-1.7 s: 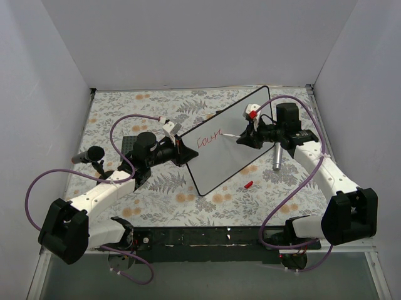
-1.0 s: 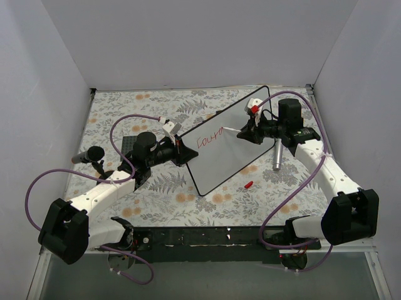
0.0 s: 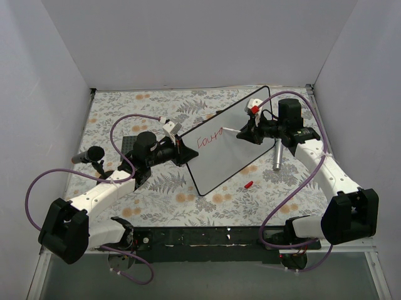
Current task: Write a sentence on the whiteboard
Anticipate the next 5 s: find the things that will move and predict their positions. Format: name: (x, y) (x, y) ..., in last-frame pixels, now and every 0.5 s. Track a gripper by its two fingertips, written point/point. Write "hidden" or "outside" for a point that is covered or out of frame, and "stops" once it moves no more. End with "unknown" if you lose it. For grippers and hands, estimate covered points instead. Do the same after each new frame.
white marker with red tip: (238, 131) (239, 135) (240, 134) (241, 132) (240, 132) (240, 134) (240, 135) (240, 131) (241, 130) (242, 138) (240, 143)
robot's right gripper: (236, 134)/(237, 133) (237, 138)/(238, 137) (241, 137)/(241, 136) (240, 135)/(241, 133) (239, 135)/(240, 134) (239, 138)/(240, 137) (240, 138)/(240, 137) (240, 136)/(241, 135) (241, 132)/(241, 131) (242, 140)/(242, 139) (240, 146)/(241, 145)

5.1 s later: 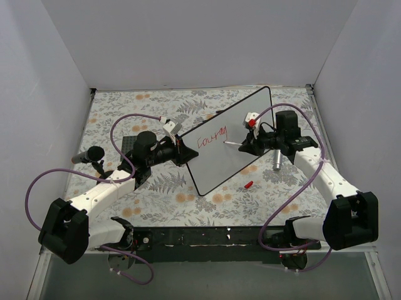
white marker with red tip: (239, 144) (243, 134) (243, 132) (247, 129) (248, 128) (245, 130) (247, 133) (251, 130) (258, 129) (261, 131) (262, 135)
robot's right gripper: (239, 147)/(239, 146) (242, 137)/(242, 136) (243, 134)/(243, 133) (247, 131)/(248, 130) (247, 130)/(247, 129) (243, 132)/(243, 131) (245, 137)/(245, 136) (250, 133)/(251, 132) (258, 131)/(259, 130) (260, 134)/(261, 133) (261, 137)/(262, 136)

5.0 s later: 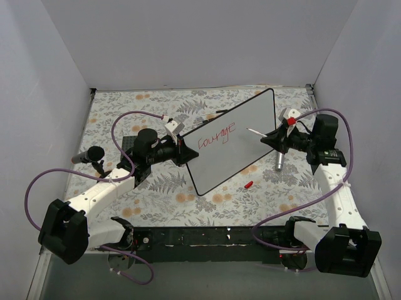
white marker with red tip: (263, 135) (265, 137) (266, 136) (261, 132) (255, 129) (253, 127) (254, 125) (254, 123) (254, 121) (255, 128) (258, 129)
robot's right gripper: (261, 137)/(262, 136) (266, 139)/(266, 137) (267, 138)/(268, 137) (261, 134)/(261, 133) (254, 131)/(255, 130) (253, 129)/(253, 128) (253, 127)/(254, 126) (254, 125)/(255, 124) (253, 123)/(254, 122) (253, 132)/(254, 131) (257, 129)/(258, 128)

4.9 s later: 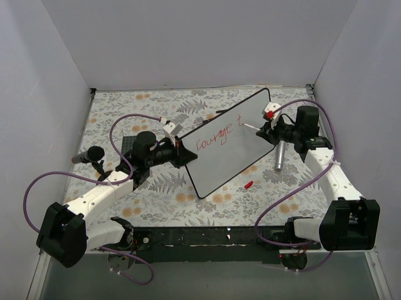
white marker with red tip: (258, 129) (258, 124) (260, 124) (260, 127) (259, 126) (267, 123) (275, 125) (275, 125) (272, 124) (270, 121) (268, 119)
robot's right gripper: (257, 131)/(257, 130) (257, 126)/(258, 125) (261, 125)/(261, 124) (258, 130)/(259, 129) (258, 125)/(259, 124) (266, 124)/(267, 123) (274, 128)/(275, 126) (274, 127)/(275, 126) (272, 128)/(273, 127) (270, 122)/(271, 121) (267, 123)/(267, 122)

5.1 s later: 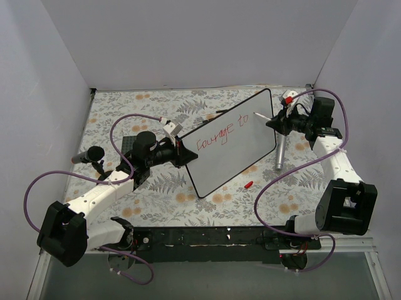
white marker with red tip: (268, 119) (271, 117) (271, 119) (268, 120) (270, 119) (273, 117) (277, 115) (274, 115) (273, 115) (275, 117) (276, 114)
robot's right gripper: (267, 122)/(268, 121) (269, 119)/(270, 118) (269, 122)/(270, 121) (266, 123)/(267, 122) (265, 123)/(266, 122) (266, 121)/(267, 120) (275, 117)/(276, 116) (272, 117)/(273, 116) (272, 117)/(273, 117) (272, 124)/(273, 123) (274, 116)/(275, 115)

